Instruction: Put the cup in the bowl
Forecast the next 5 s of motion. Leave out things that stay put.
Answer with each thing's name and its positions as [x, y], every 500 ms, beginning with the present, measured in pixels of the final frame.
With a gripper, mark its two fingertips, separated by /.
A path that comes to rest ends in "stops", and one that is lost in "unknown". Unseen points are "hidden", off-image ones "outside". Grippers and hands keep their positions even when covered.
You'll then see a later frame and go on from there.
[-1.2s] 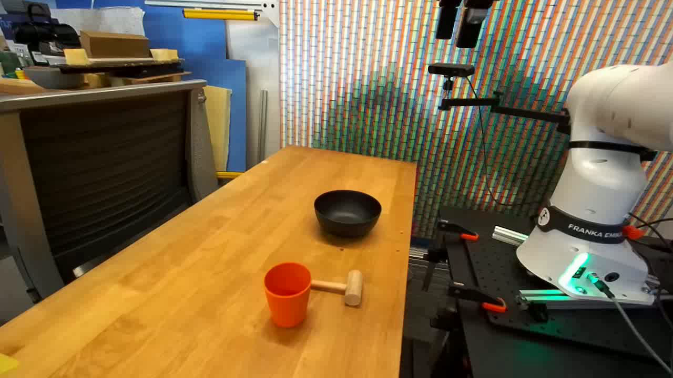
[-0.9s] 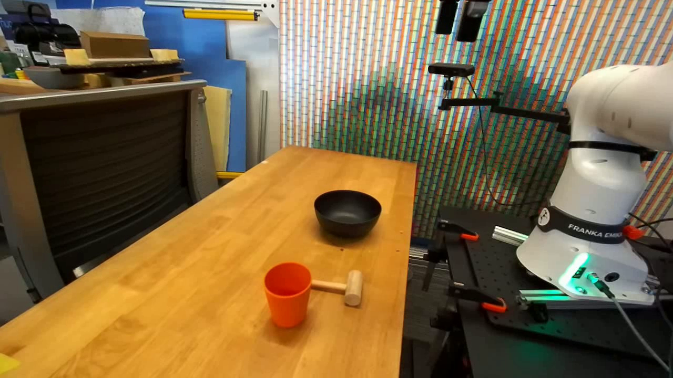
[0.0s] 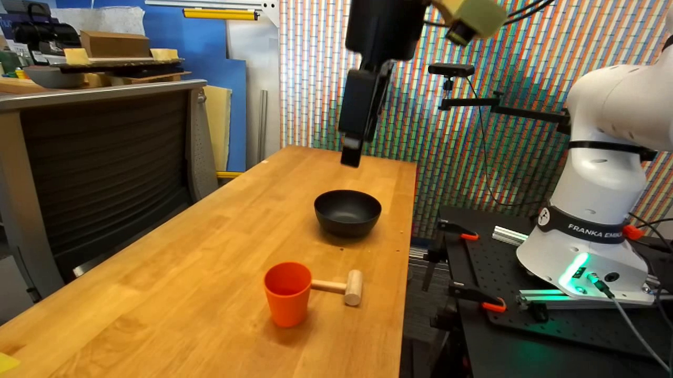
orange cup: [287, 294] [287, 294] [287, 294] [288, 296] [290, 289] [301, 210] [337, 156] [354, 186] [344, 209] [341, 214] [344, 215]
gripper: [363, 142]/[348, 166] [340, 209]/[322, 244] [315, 238]/[293, 276] [308, 270]/[297, 291] [297, 286]/[296, 289] [307, 184]/[306, 186] [347, 146]/[346, 147] [371, 182]/[369, 183] [356, 210]/[355, 211] [358, 218]/[341, 222] [345, 168]/[317, 184]

